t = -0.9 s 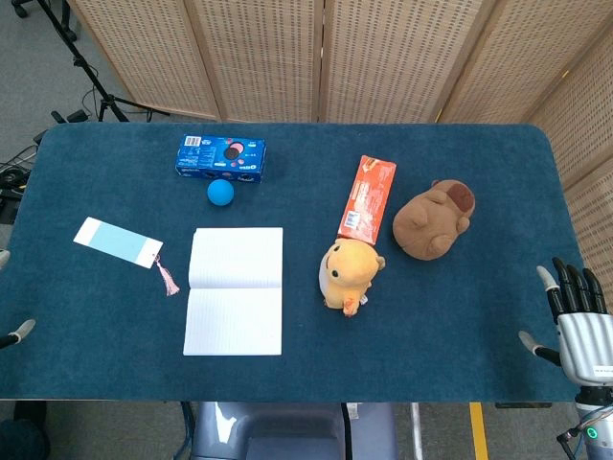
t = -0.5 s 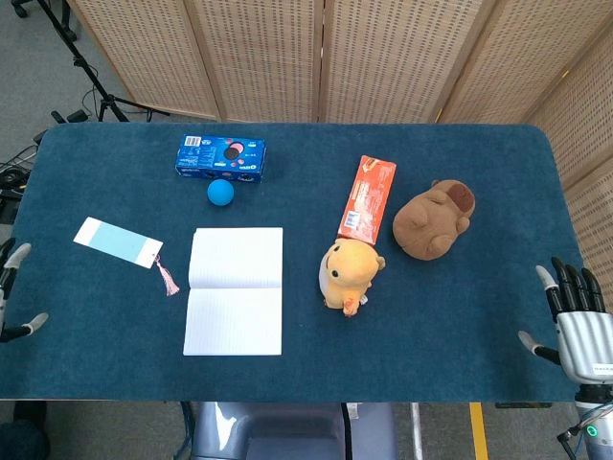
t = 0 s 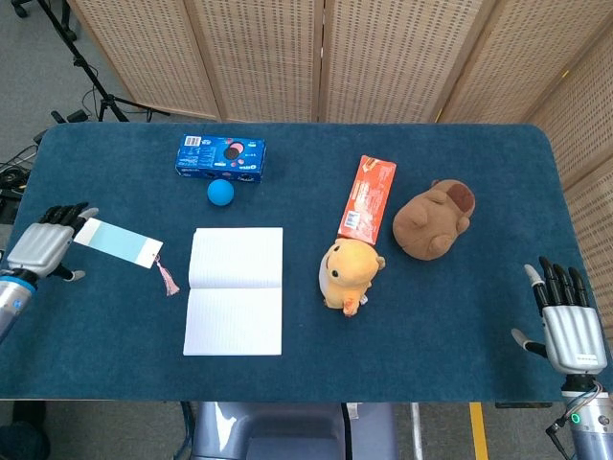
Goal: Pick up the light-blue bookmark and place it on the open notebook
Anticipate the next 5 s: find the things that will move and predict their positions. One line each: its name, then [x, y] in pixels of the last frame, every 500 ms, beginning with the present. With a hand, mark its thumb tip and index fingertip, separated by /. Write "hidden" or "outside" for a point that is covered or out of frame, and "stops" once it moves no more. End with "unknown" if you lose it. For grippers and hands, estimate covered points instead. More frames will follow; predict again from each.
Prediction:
light-blue bookmark with pink tassel: [122, 245] [122, 245] [122, 245] [122, 245] [120, 245] [121, 246] [152, 253] [211, 276] [236, 296] [245, 307] [242, 307]
left robot hand: [83, 274]/[97, 210] [106, 256]/[117, 213] [113, 259]/[122, 223] [115, 260]/[124, 225] [115, 260]/[124, 226] [117, 261]/[126, 228] [151, 273]/[161, 235] [209, 296]/[220, 256] [232, 316]/[241, 278] [241, 326]/[245, 289] [237, 324]/[240, 277]
right robot hand: [513, 331]/[527, 266] [517, 328]/[532, 263] [518, 327]/[535, 263] [520, 326]/[539, 261] [522, 325]/[540, 261] [522, 326]/[541, 262] [523, 328]/[542, 263] [523, 330]/[544, 264] [521, 331]/[540, 265] stops

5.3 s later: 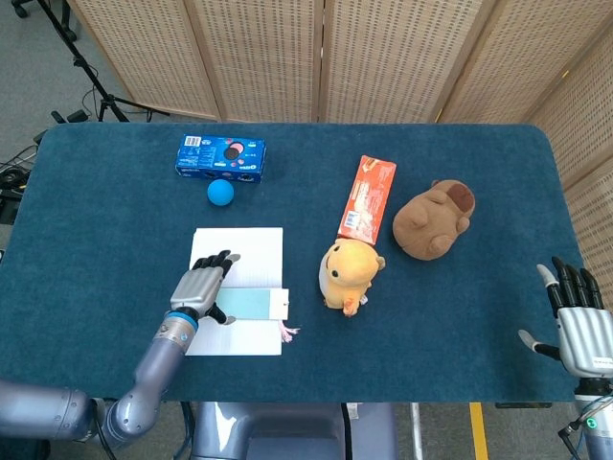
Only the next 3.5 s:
left robot hand: [234, 319]/[239, 256] [233, 298]/[265, 266] [211, 334]/[246, 312] [216, 330]/[250, 309] [214, 332]/[246, 310] [212, 332]/[243, 310] [210, 329]/[241, 306] [208, 327]/[241, 302]

